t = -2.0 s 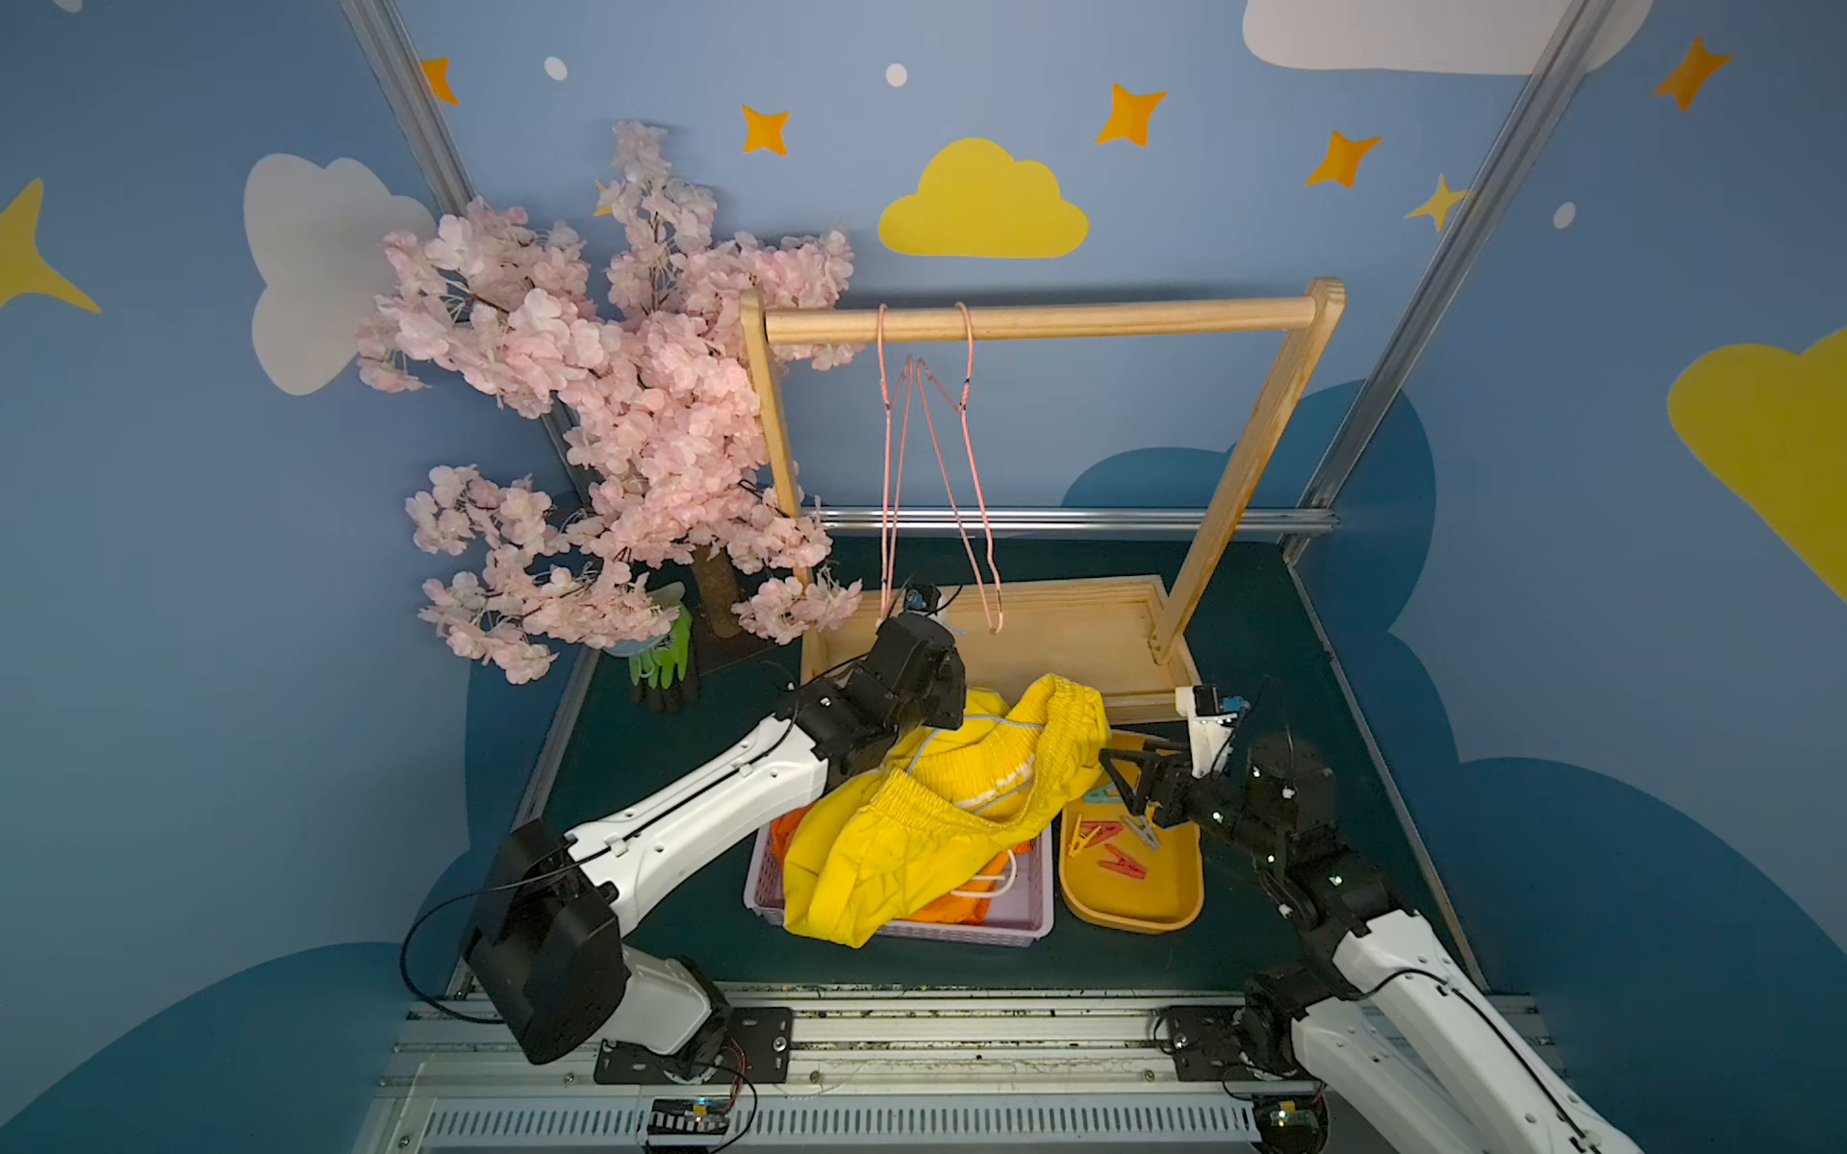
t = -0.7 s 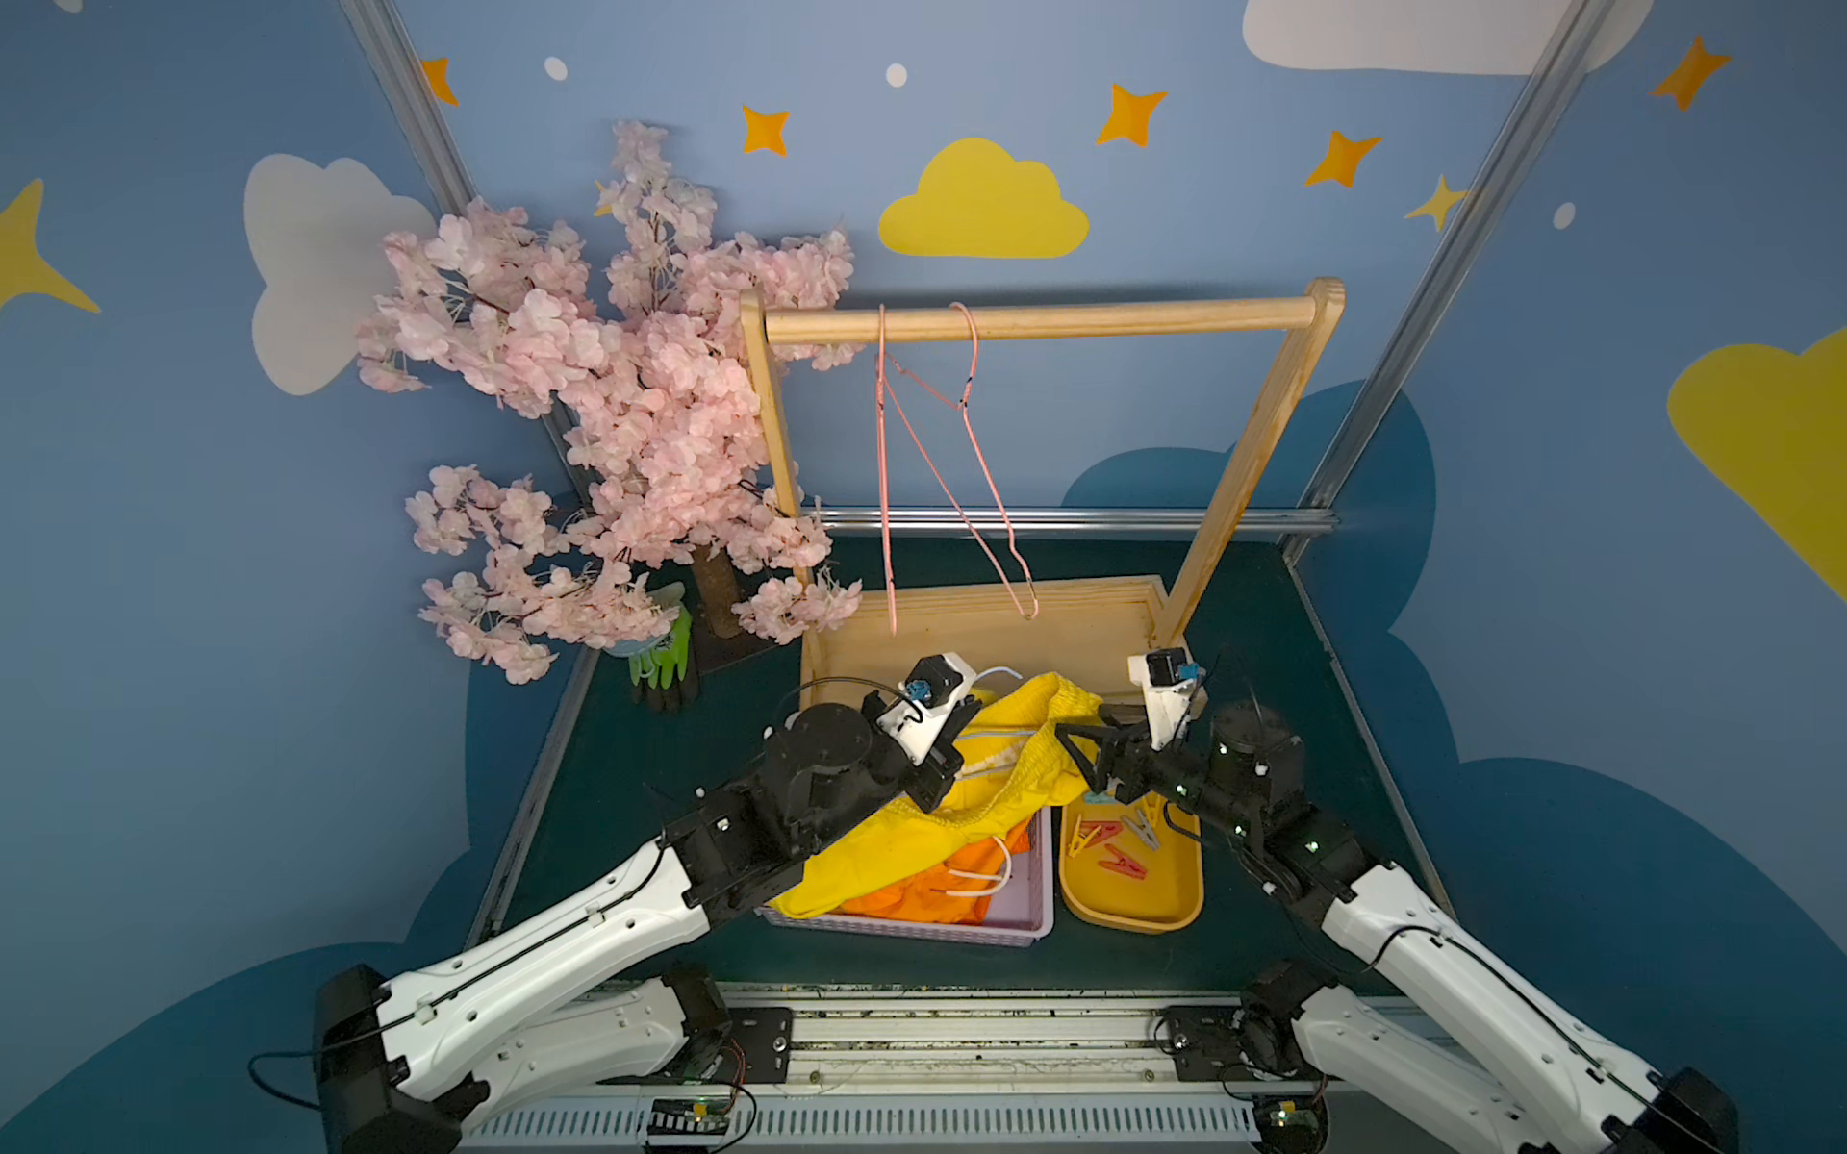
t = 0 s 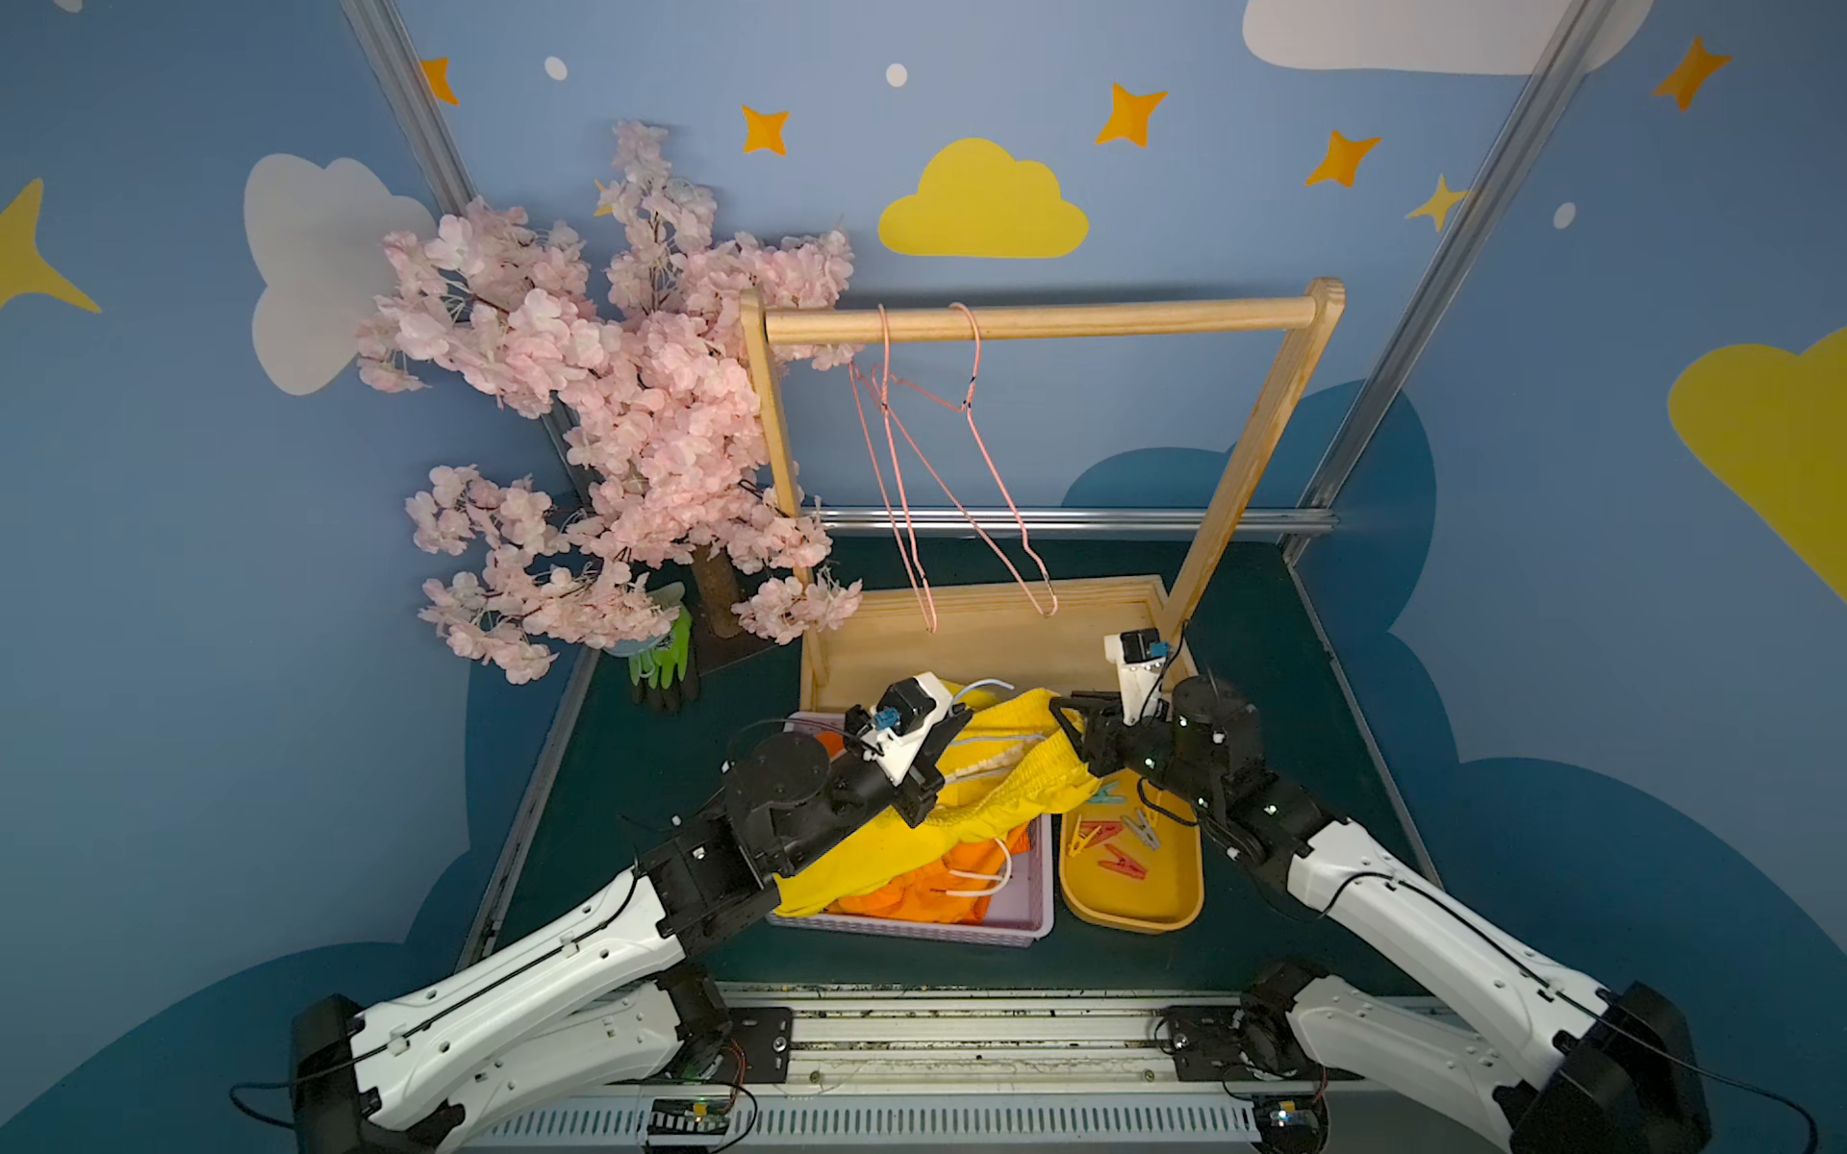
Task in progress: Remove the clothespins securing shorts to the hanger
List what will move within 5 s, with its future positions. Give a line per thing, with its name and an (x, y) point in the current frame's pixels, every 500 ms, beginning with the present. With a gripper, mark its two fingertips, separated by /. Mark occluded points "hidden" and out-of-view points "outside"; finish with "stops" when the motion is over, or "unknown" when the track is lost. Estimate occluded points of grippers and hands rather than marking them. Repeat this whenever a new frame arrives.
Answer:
light blue wire hanger: (944, 744) (929, 739) (919, 730) (909, 721) (940, 738) (956, 739) (975, 758) (981, 767) stops
robot's left gripper: (964, 705)/(965, 705) (924, 694)/(925, 695) (890, 683)/(891, 684) (912, 690)/(913, 691) (961, 709)/(961, 710) (976, 694)/(977, 695) (998, 722)/(999, 723) (999, 727)/(1000, 728) (986, 703)/(993, 715) (870, 641)/(943, 704) (822, 688)/(904, 722)
robot's right gripper: (1054, 701)/(1071, 696) (1084, 699)/(1086, 699) (1071, 711)/(1072, 710) (1061, 720)/(1077, 714) (1086, 756)/(1110, 730) (1031, 780)/(1051, 728) (1021, 791)/(1040, 729) (1005, 783)/(1016, 741) (1011, 772)/(1011, 770) stops

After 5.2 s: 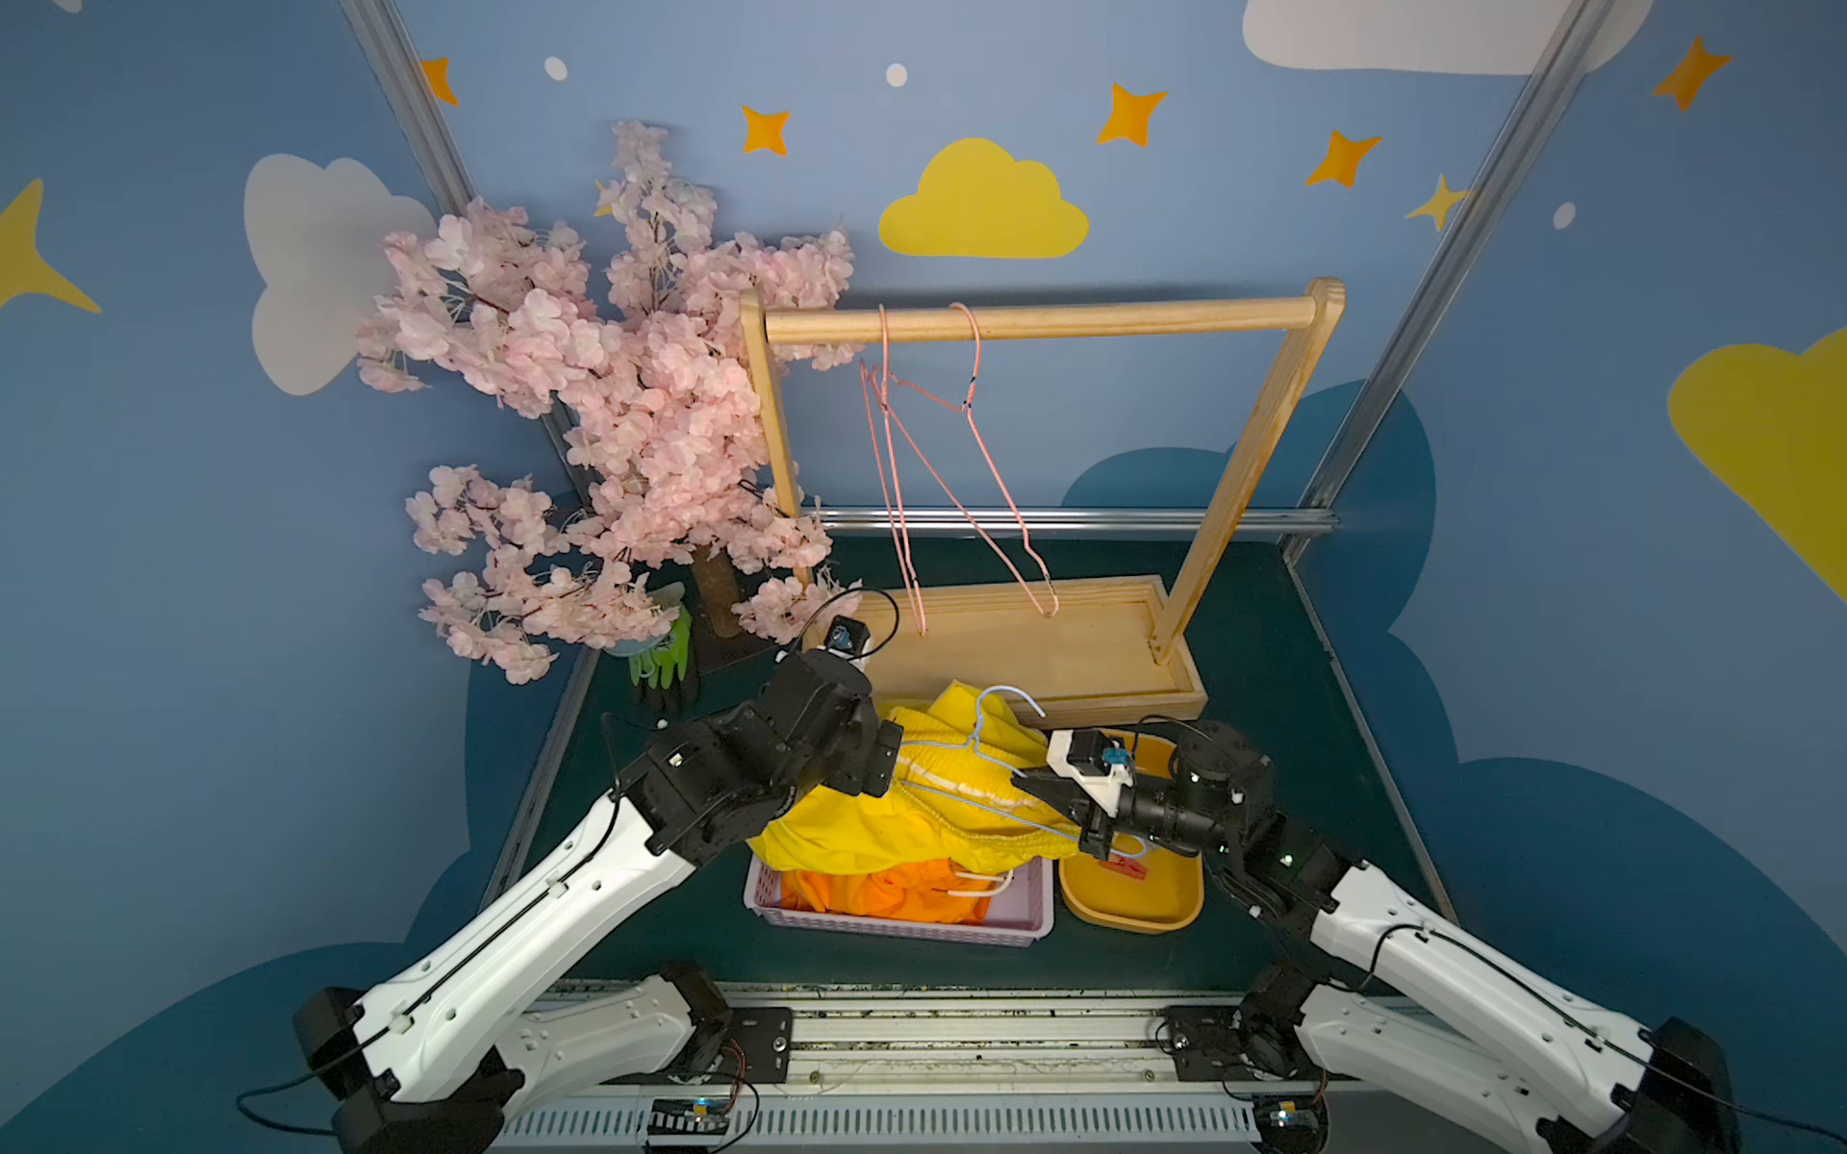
yellow shorts: (918, 790) (912, 793) (896, 787) (886, 776) (883, 771) (909, 774) stops
light blue wire hanger: (987, 773) (990, 773) (1008, 775) (1039, 757) (1021, 759) (1017, 759) (1060, 762) (1068, 768) (1071, 770) (1042, 760) (1014, 781)
robot's left gripper: (813, 703)/(892, 730) (844, 719)/(889, 734) (849, 721)/(850, 722) (763, 707)/(764, 707) (770, 686)/(770, 687) (917, 701)/(918, 701) (936, 754)/(936, 754) (952, 766)/(952, 766) (906, 736)/(971, 764) (856, 708)/(923, 764) (854, 726)/(904, 808)
robot's right gripper: (1014, 777)/(1015, 775) (1017, 781)/(1018, 780) (1040, 790)/(1040, 788) (1115, 770)/(1116, 769) (1050, 775)/(1050, 774) (1040, 771)/(1041, 770) (1095, 760)/(1096, 759) (1114, 773)/(1115, 772) (1100, 770)/(1101, 769) (1080, 757)/(1081, 755) (1047, 777)/(1047, 776)

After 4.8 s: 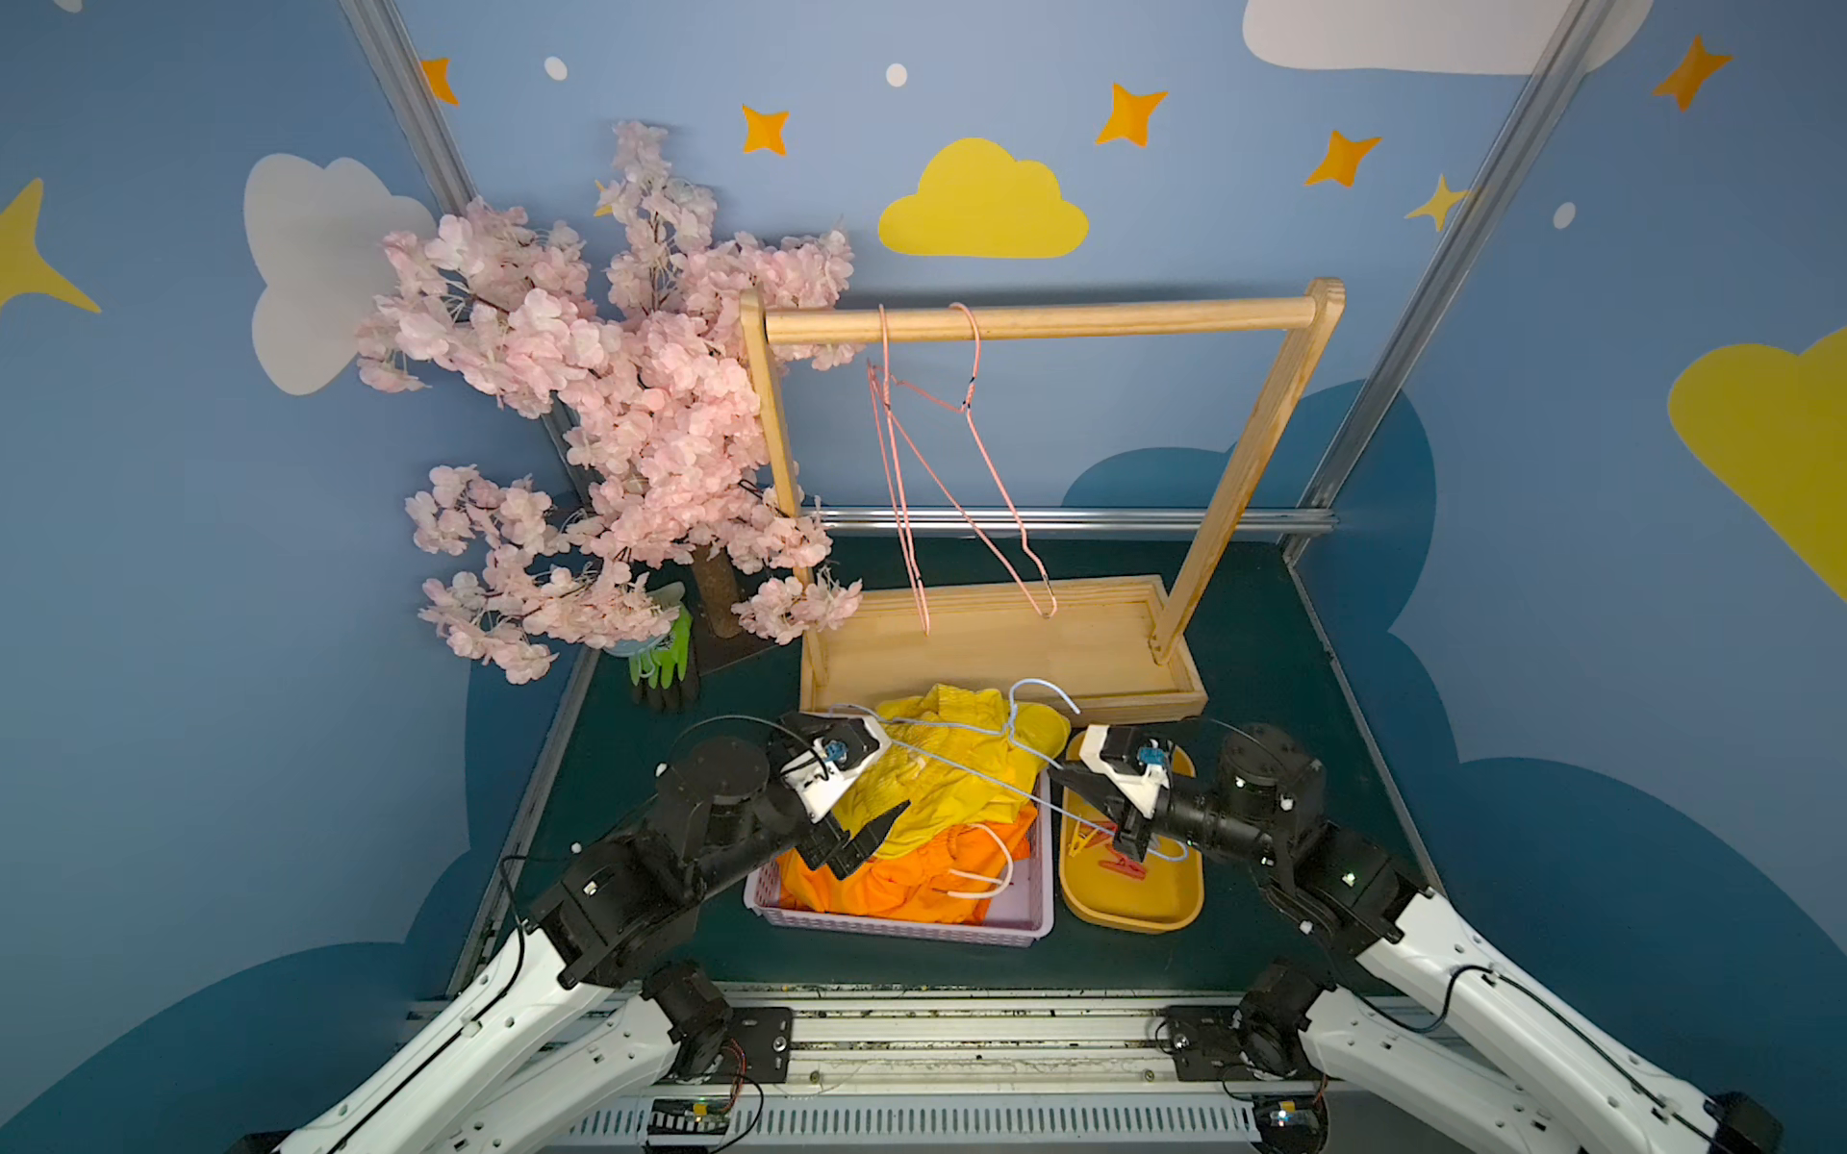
light blue wire hanger: (1016, 770) (1012, 796) (1010, 814) (1018, 810) (1029, 745) (1057, 650) (1100, 554) (1137, 485) (1126, 413) (1123, 384) (1103, 381)
robot's left gripper: (850, 723)/(905, 799) (864, 733)/(904, 817) (899, 775)/(918, 843) (909, 803)/(917, 838) (902, 800)/(902, 801) (982, 756)/(982, 756) (1060, 693)/(1060, 693) (1125, 637)/(1125, 637) (1108, 550)/(1108, 550) (1122, 514)/(1122, 514) (1080, 492)/(1080, 492)
robot's right gripper: (1051, 769)/(1052, 767) (1052, 792)/(1052, 790) (1061, 807)/(1061, 805) (1076, 816)/(1076, 815) (1091, 790)/(1128, 713) (1256, 675)/(1353, 652) (1271, 685)/(1365, 677) (1273, 696)/(1363, 689) (1234, 708)/(1316, 702) (1239, 721)/(1321, 716) (1240, 728)/(1322, 723)

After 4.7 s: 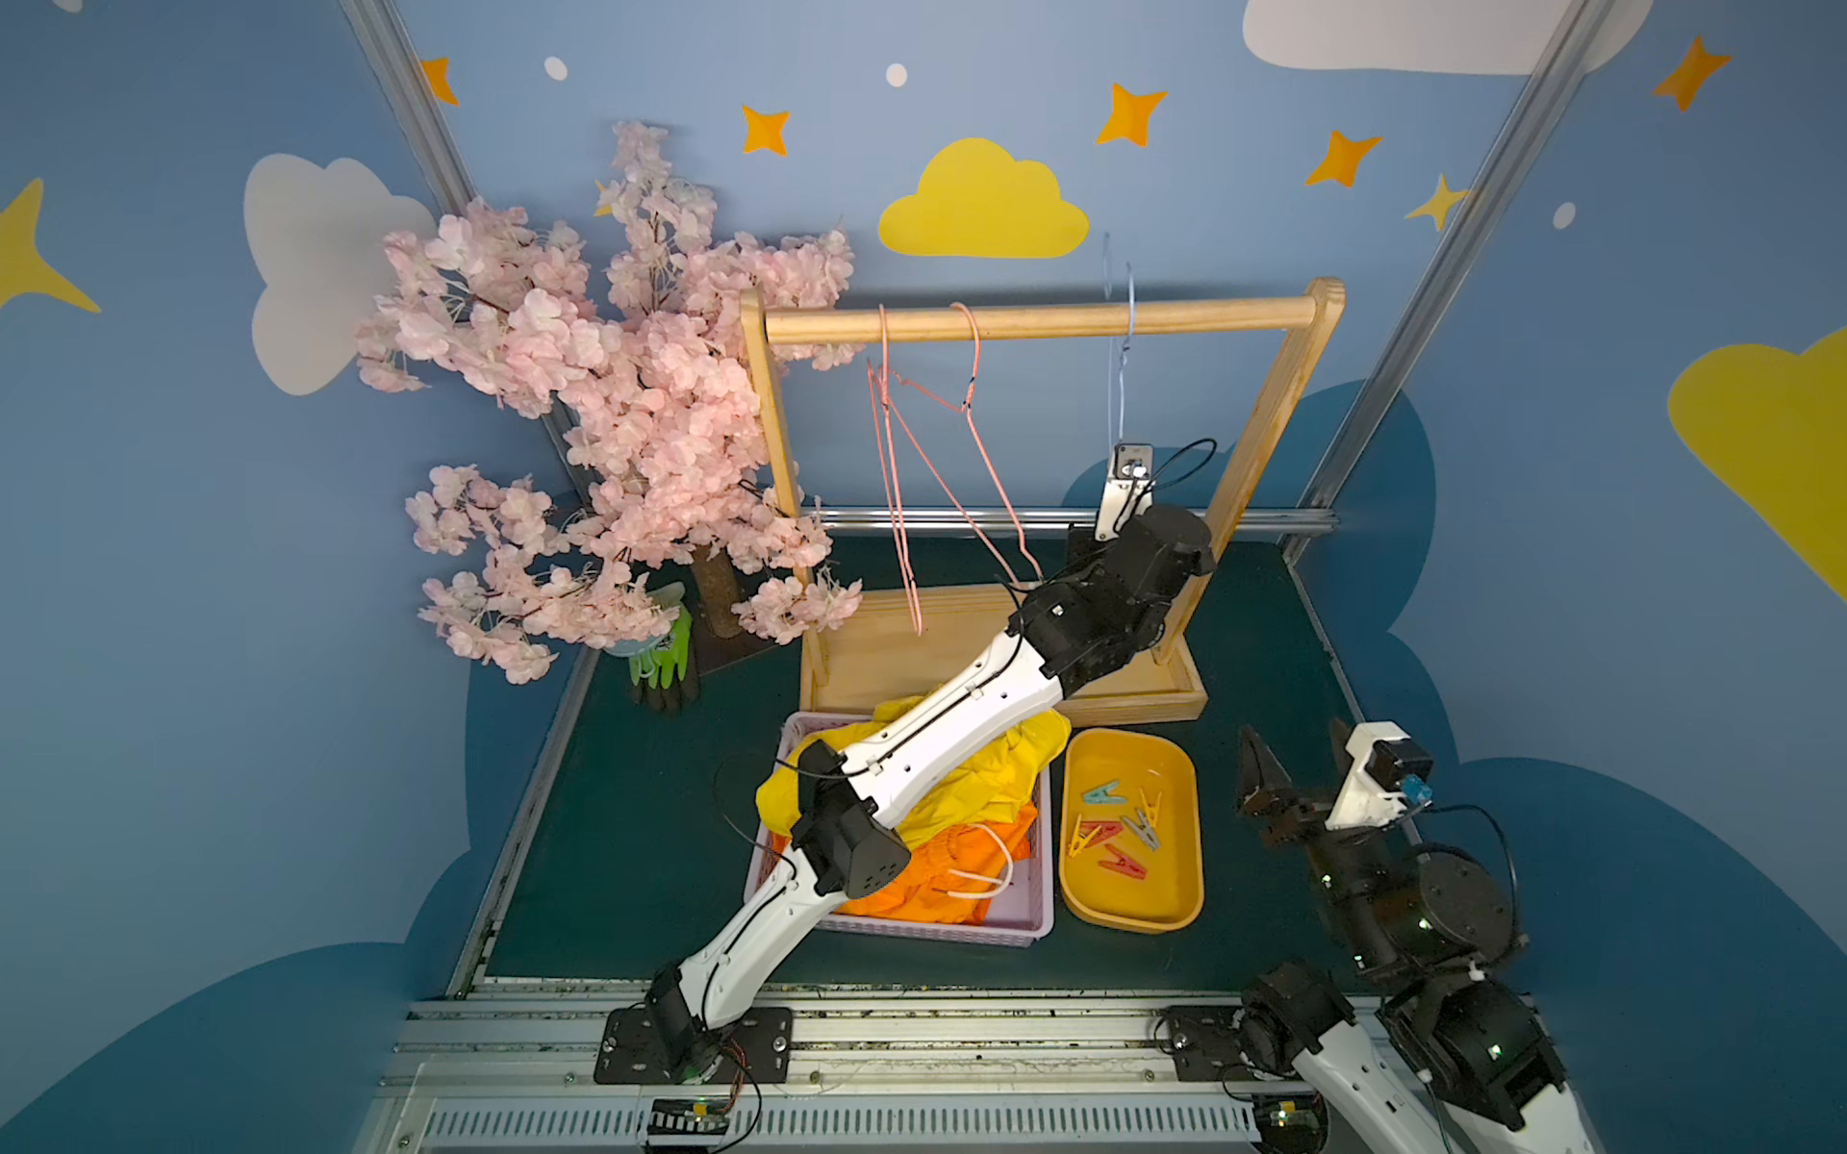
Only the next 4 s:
light blue wire hanger: (1123, 372) (1090, 387) (1063, 427) (1070, 458) stops
robot's left gripper: (1104, 499)/(1104, 499) (1080, 501)/(1080, 501) (1066, 539)/(1118, 542) (1097, 552)/(1177, 580) (1038, 661)/(1113, 727) (841, 677)/(925, 718) (646, 738)/(730, 722) (648, 752)/(722, 730) (692, 698)/(761, 692)
robot's right gripper: (1244, 725)/(1326, 721) (1238, 728)/(1319, 722) (1228, 729)/(1307, 723) (1233, 733)/(1313, 727) (1201, 726)/(1277, 725) (1215, 708)/(1284, 727) (1210, 730)/(1277, 744) (1168, 701)/(1234, 702) (1163, 697)/(1229, 695)

